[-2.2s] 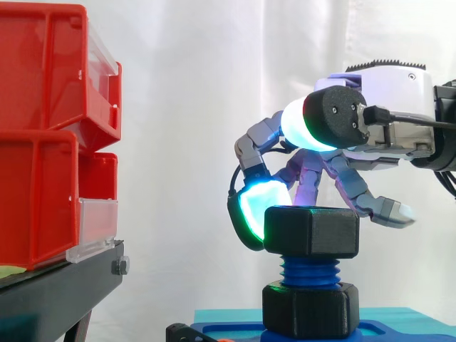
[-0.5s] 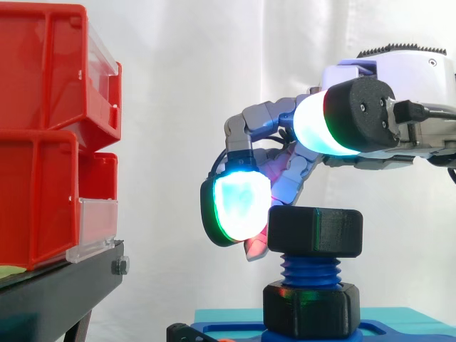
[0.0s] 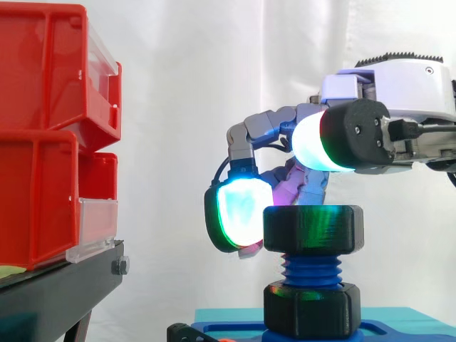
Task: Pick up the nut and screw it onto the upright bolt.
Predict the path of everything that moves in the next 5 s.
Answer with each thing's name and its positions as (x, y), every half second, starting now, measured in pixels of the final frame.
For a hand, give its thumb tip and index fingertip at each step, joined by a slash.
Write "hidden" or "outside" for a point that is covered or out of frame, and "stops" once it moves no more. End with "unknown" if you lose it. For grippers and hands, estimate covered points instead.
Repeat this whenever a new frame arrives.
five-fingered robot hand: (315, 144)/(240, 242) (307, 150)/(266, 250) (300, 124)/(230, 219) (314, 95)/(182, 201) (327, 123)/(202, 234) (335, 156)/(234, 267) (328, 154)/(245, 263) (321, 156)/(259, 263) (317, 133)/(248, 242) (314, 73)/(199, 190) (321, 83)/(214, 217)

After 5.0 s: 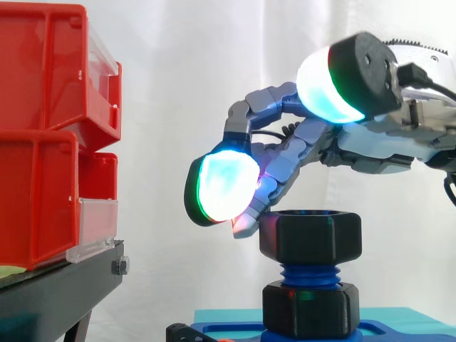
five-fingered robot hand: (321, 83)/(214, 217) (330, 114)/(212, 230) (329, 141)/(235, 245) (326, 162)/(262, 260) (323, 131)/(256, 239) (330, 100)/(193, 201) (337, 107)/(189, 230) (336, 128)/(207, 253) (330, 151)/(228, 261) (322, 171)/(259, 272) (317, 144)/(258, 251)

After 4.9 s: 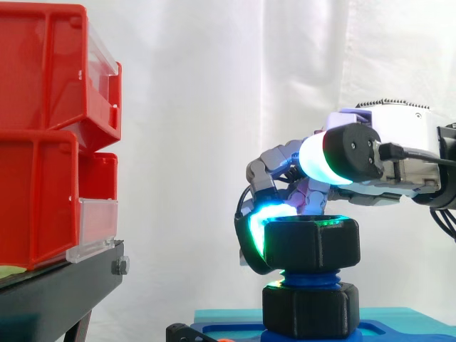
five-fingered robot hand: (318, 157)/(271, 264) (316, 94)/(202, 199) (328, 126)/(217, 244) (332, 142)/(238, 256) (330, 151)/(257, 260) (323, 155)/(270, 263) (325, 134)/(237, 240) (334, 116)/(214, 226) (343, 135)/(231, 246) (336, 144)/(256, 253) (330, 145)/(274, 253)

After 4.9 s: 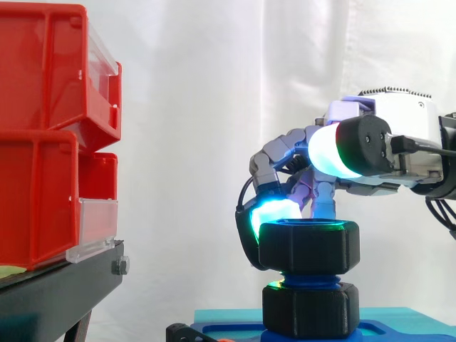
five-fingered robot hand: (330, 150)/(276, 259) (330, 124)/(266, 227) (343, 70)/(185, 178) (346, 103)/(177, 197) (354, 138)/(186, 220) (363, 172)/(199, 246) (368, 177)/(217, 259) (356, 181)/(241, 266) (347, 165)/(245, 257) (338, 150)/(250, 248) (345, 128)/(211, 220)

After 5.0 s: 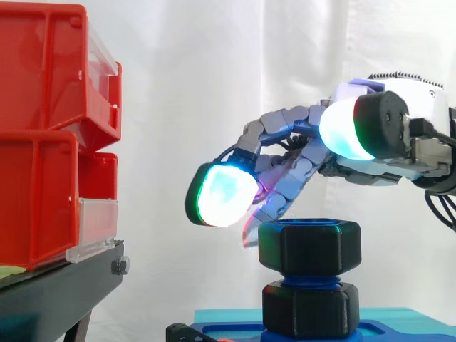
five-fingered robot hand: (345, 128)/(211, 220) (358, 133)/(185, 224) (357, 149)/(199, 242) (358, 163)/(223, 261) (352, 166)/(242, 268) (342, 164)/(259, 267) (341, 142)/(230, 236) (350, 122)/(207, 221) (362, 133)/(214, 240) (362, 151)/(231, 253) (350, 156)/(256, 256)

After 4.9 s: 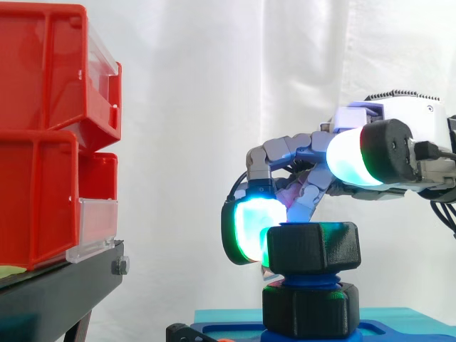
five-fingered robot hand: (352, 157)/(252, 256) (346, 143)/(246, 242) (349, 114)/(204, 211) (357, 105)/(181, 199) (361, 122)/(178, 208) (368, 152)/(194, 235) (369, 171)/(211, 253) (361, 168)/(241, 258) (352, 164)/(271, 264) (351, 155)/(231, 247) (356, 150)/(213, 236)

